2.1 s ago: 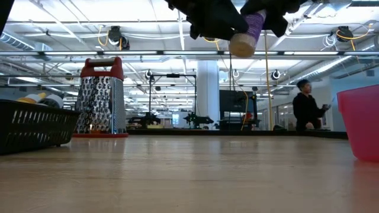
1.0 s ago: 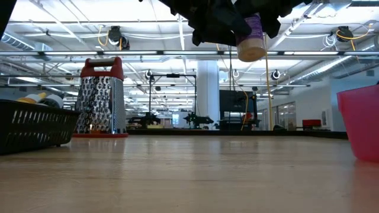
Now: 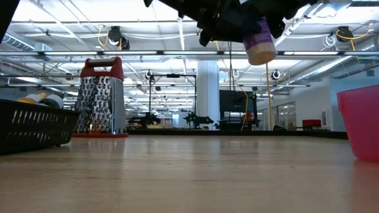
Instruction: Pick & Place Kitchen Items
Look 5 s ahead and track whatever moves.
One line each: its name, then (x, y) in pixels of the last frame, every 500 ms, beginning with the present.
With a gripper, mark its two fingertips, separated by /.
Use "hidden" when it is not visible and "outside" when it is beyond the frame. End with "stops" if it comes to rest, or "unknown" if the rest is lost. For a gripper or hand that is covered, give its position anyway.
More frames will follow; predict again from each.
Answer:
purple-label spice jar: (256, 34) (259, 31) (262, 25) (262, 31) (213, 33) (121, 10) (49, 6) (0, 33) (0, 55) (0, 77) (0, 95)
black plastic basket: (24, 127) (24, 127) (24, 127) (24, 127) (24, 127) (24, 127) (24, 127) (24, 127) (27, 127) (30, 127) (32, 127)
robot's left gripper: (254, 39)/(260, 31) (257, 34)/(263, 27) (258, 32)/(264, 25) (258, 34)/(263, 27) (221, 39)/(223, 32) (125, 7)/outside (48, 2)/outside outside outside outside outside
robot's right gripper: (238, 21)/(238, 33) (241, 17)/(240, 29) (243, 8)/(241, 25) outside/(243, 2) outside/(254, 16) (257, 12)/(255, 31) (257, 13)/(256, 31) (254, 8)/(253, 28) (254, 8)/(253, 29) (252, 4)/(251, 25) (252, 4)/(251, 25)

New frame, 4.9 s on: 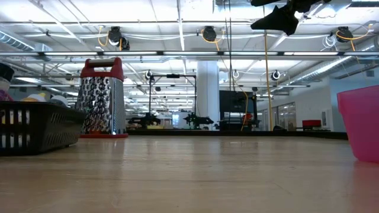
black plastic basket: (32, 127) (33, 127) (33, 127) (33, 127) (33, 127) (35, 127) (40, 127) stops
robot's left gripper: outside outside outside outside outside outside outside (15, 69)/outside (91, 29)/(84, 17) (109, 46)/(102, 34) (105, 73)/(100, 63)
robot's right gripper: (252, 4)/(251, 25) (253, 14)/(253, 34) (251, 10)/(250, 30) (251, 10)/(250, 30) (250, 7)/(249, 28) (249, 5)/(248, 27) (249, 5)/(248, 27) (249, 3)/(247, 23) (253, 24)/(251, 38) (268, 42)/(265, 55) (272, 67)/(271, 76)

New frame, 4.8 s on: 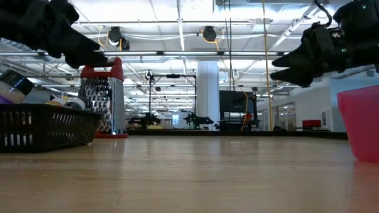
robot's left gripper: (109, 58)/(101, 45) (97, 93)/(92, 82) (98, 87)/(93, 74) stops
robot's right gripper: (272, 59)/(270, 70) (279, 86)/(277, 94) (281, 81)/(276, 91) (286, 62)/(278, 73) (288, 55)/(278, 68) stops

